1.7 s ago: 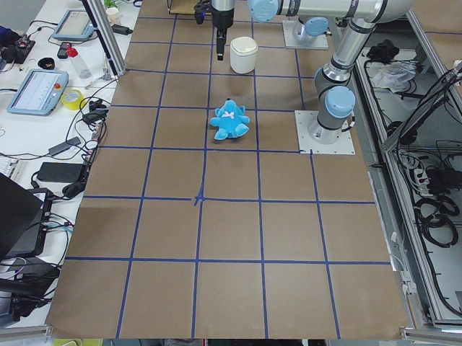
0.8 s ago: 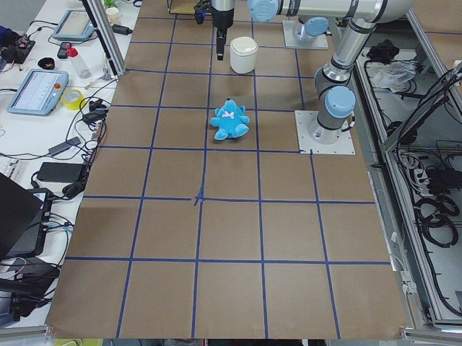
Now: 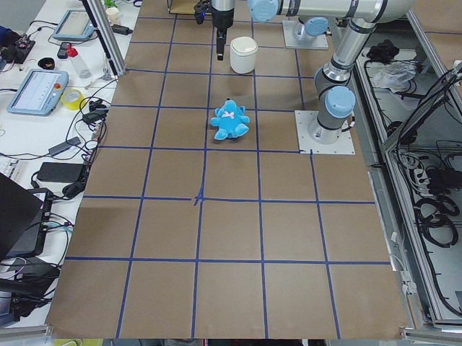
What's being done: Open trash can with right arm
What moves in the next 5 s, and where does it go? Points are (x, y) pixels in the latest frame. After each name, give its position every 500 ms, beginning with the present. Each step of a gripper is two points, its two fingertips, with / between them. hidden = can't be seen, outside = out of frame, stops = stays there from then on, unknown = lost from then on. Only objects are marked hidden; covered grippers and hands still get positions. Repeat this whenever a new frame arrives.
robot's right gripper: outside outside outside (232, 2)/(232, 2) (237, 15)/(237, 15) (241, 25)/(241, 25) (241, 31)/(241, 31) (240, 37)/(240, 37) (241, 40)/(241, 40) (243, 43)/(244, 43) (244, 44)/(244, 43)

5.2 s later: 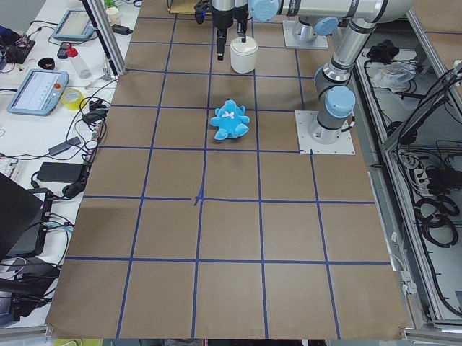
robot's right gripper: (243, 42)/(243, 42) (240, 31)/(240, 31) (233, 14)/(233, 14) (225, 4)/outside outside outside outside outside stops

